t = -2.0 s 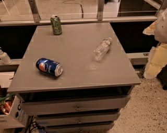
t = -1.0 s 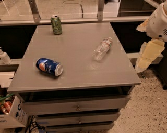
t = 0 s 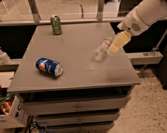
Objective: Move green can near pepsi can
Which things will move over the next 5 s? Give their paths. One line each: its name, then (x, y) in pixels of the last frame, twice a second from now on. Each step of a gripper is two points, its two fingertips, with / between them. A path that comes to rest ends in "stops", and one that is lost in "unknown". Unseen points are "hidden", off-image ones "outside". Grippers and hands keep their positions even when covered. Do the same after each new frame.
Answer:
robot gripper: (109, 53)/(118, 26) (102, 51)/(111, 27) (98, 50)/(109, 27) (90, 44)/(103, 25) (80, 37)/(94, 22) (72, 34)/(84, 21) (64, 31)/(74, 20) (58, 31)/(67, 21) (54, 32)/(63, 22) (51, 32)/(59, 22) (49, 30)/(56, 21)

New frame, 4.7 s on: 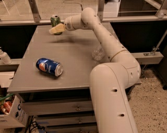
green can: (56, 25) (56, 25) (57, 25) (58, 25) (59, 25) (63, 22) (66, 20) (67, 23) (63, 31) (62, 32) (62, 35)
robot gripper: (50, 32)/(58, 22) (48, 30)/(55, 20) (49, 28)/(55, 20) (52, 26)/(56, 20) (54, 25)/(57, 21) (58, 22)/(60, 18) (61, 21)/(63, 17) (61, 24)/(64, 19) (57, 33)/(60, 27) (57, 34)/(59, 28) (57, 38)/(59, 32)

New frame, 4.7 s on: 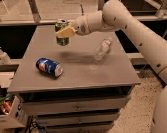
green can: (62, 32) (63, 37) (63, 41) (62, 45) (60, 48) (58, 51) (57, 52) (56, 53) (57, 54) stops
robot gripper: (56, 35)/(59, 29) (57, 39)/(59, 33) (58, 44)/(60, 37) (57, 48)/(59, 42) (55, 52)/(56, 45) (53, 54)/(54, 48) (53, 56)/(53, 49) (52, 57)/(53, 50) (55, 61)/(53, 44) (64, 56)/(62, 37) (72, 51)/(72, 30)

